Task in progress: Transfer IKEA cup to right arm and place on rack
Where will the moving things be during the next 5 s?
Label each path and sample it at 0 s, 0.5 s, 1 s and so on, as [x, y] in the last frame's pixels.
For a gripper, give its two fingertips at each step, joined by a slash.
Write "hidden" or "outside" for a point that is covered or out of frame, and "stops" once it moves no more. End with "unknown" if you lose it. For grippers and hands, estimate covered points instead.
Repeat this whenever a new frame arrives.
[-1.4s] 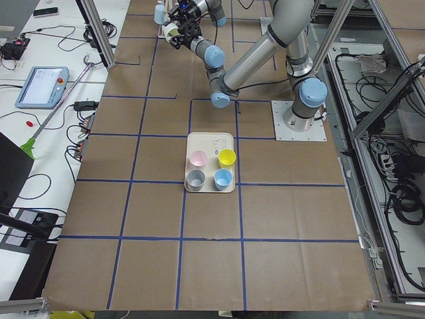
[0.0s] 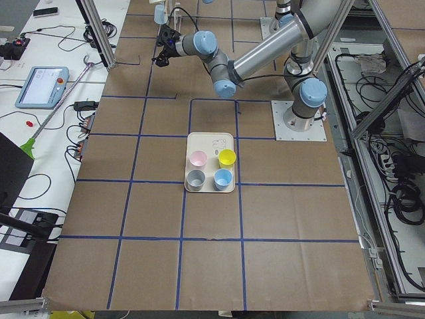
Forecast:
robot's left gripper: [153, 60]/[159, 42] [159, 61]/[161, 45] [180, 57]/[179, 42] [188, 56]/[187, 43] [192, 55]/[192, 42] [191, 55]/[191, 42] [195, 56]/[195, 42] stops

